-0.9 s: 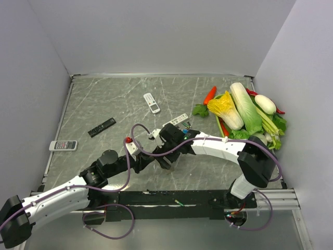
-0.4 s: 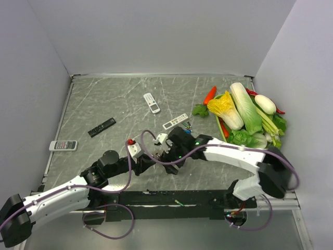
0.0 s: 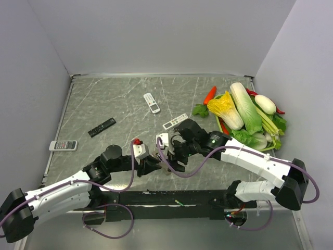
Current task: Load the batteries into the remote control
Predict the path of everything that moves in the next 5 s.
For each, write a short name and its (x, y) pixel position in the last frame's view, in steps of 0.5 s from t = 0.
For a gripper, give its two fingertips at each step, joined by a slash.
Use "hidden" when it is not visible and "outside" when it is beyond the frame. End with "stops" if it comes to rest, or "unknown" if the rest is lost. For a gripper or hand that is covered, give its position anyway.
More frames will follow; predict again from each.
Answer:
robot's left gripper: (160, 163)/(161, 166) (161, 162)/(162, 165) (161, 160)/(162, 164) (123, 134)/(138, 139) (98, 139)/(114, 134) (113, 144)/(129, 140) (117, 144)/(133, 140) stops
robot's right gripper: (168, 170)/(167, 156) (164, 171)/(163, 160) (162, 167)/(162, 162) (157, 157)/(159, 153) (155, 152)/(158, 150) (156, 154)/(159, 152) (156, 155)/(159, 153) stops

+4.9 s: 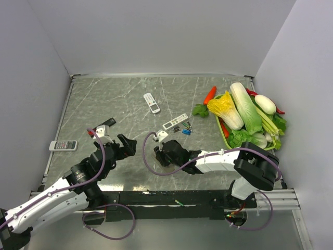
robot's left gripper: (119, 144)/(135, 140) (119, 144)/(135, 140) (119, 144)/(135, 141) (119, 144)/(135, 141) (119, 144)/(135, 141) (119, 144)/(135, 141) (119, 144)/(135, 141) (123, 145)/(139, 142) stops
robot's right gripper: (157, 157)/(160, 154) (157, 157)/(160, 155) (157, 157)/(160, 155) (158, 157)/(161, 155) (158, 158)/(161, 155) (158, 159)/(162, 155) (158, 160)/(164, 156) (158, 151)/(163, 147) (157, 156)/(161, 153) (157, 155)/(160, 153) (160, 150)/(167, 146)

